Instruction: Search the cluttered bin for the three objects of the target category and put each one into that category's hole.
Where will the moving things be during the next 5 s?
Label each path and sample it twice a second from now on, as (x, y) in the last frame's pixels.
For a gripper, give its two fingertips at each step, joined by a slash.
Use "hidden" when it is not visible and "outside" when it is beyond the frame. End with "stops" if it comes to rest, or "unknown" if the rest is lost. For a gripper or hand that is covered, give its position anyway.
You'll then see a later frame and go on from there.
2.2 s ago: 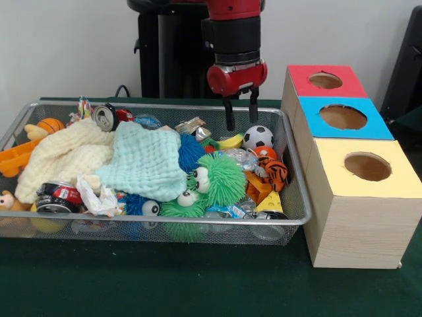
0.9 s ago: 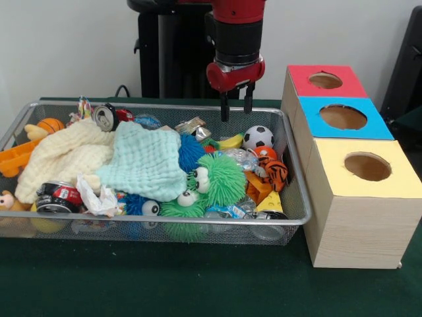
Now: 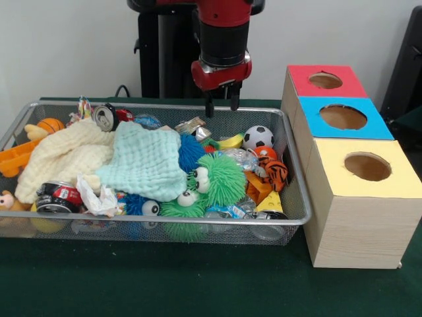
gripper: (231, 111)/(214, 117) (224, 115)/(206, 121) (227, 121)/(209, 127) (236, 123)/(218, 130) (253, 124)/(236, 131) (256, 129)/(240, 136) (253, 132)/(236, 139) (246, 133)/(229, 140) stops

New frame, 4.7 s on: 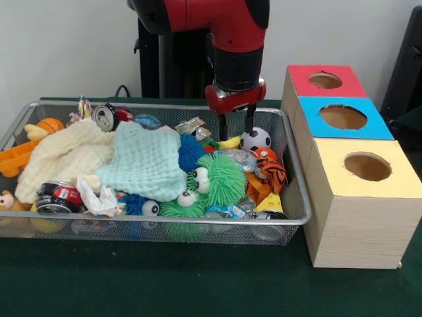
gripper: (244, 133)/(226, 140) (243, 135)/(226, 142) (241, 142)/(223, 148) (240, 144)/(221, 151) (238, 145)/(220, 151) (240, 144)/(223, 150) (241, 143)/(223, 150) (241, 143)/(223, 150) (241, 142)/(223, 148) (241, 140)/(223, 145) (240, 138)/(221, 143)

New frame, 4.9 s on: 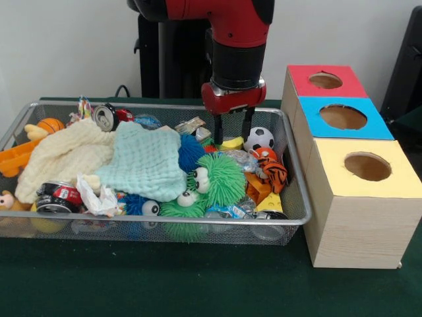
crushed clear plastic bottle: (237, 163) (237, 163) (237, 163) (232, 164) (227, 164) (228, 164) (229, 164) (231, 165) (232, 166) stops
gripper: (240, 138)/(221, 143) (248, 139)/(230, 145) (263, 143)/(247, 149) (254, 147)/(237, 153) (242, 149)/(224, 156) (244, 149)/(226, 156) (245, 149)/(228, 156) (249, 150)/(231, 157) (249, 151)/(231, 158) (252, 150)/(234, 158) (253, 147)/(235, 154)

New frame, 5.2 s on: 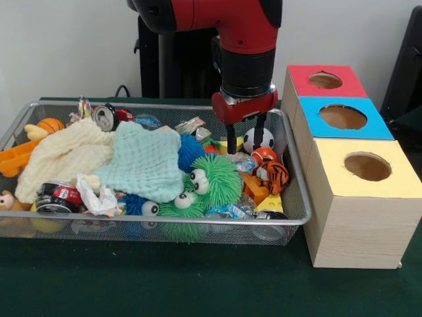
gripper: (253, 145)/(235, 153) (254, 143)/(235, 151) (245, 145)/(226, 153) (248, 146)/(228, 154) (251, 147)/(231, 155) (251, 147)/(232, 155) (252, 147)/(233, 156) (251, 148)/(231, 157) (245, 151)/(226, 160) (241, 152)/(222, 160) (240, 152)/(221, 161)

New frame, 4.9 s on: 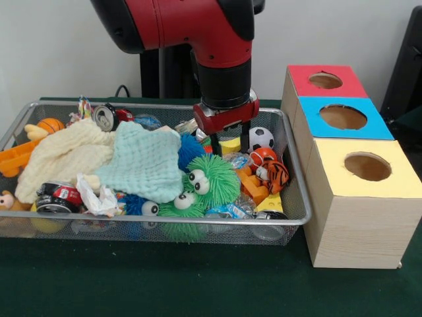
crushed clear plastic bottle: (230, 165) (230, 165) (233, 166) (238, 169) (241, 170) (242, 171) (243, 172) (243, 173) stops
green spiky ball with eyes: (212, 181) (213, 181) (214, 182) (217, 185) (218, 186) stops
gripper: (240, 152)/(221, 161) (241, 152)/(222, 161) (243, 154)/(225, 162) (250, 160)/(231, 169) (252, 162)/(234, 171) (252, 163)/(234, 172) (253, 168)/(235, 176) (254, 169)/(236, 177) (255, 171)/(237, 179) (257, 172)/(239, 180) (258, 175)/(241, 183)

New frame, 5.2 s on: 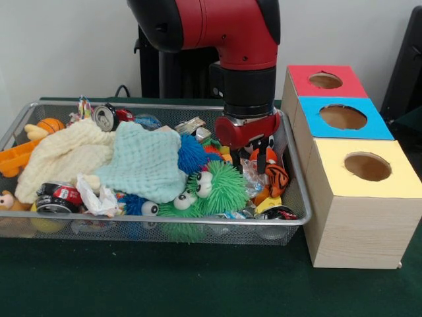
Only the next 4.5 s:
crushed clear plastic bottle: (245, 176) (244, 176) (243, 177) (243, 179) (241, 179) (237, 174) (225, 159) (224, 136) (223, 130) (222, 142)
green spiky ball with eyes: (220, 188) (220, 188) (218, 187) (214, 186) (211, 184) (205, 183) (198, 180) (208, 182) stops
gripper: (258, 175)/(242, 183) (257, 175)/(241, 183) (256, 176)/(240, 184) (252, 180)/(247, 182) (253, 182)/(248, 184) (245, 177)/(239, 180) (227, 156)/(225, 157) (228, 130)/(228, 131) (228, 119)/(228, 119) (223, 97)/(223, 97)

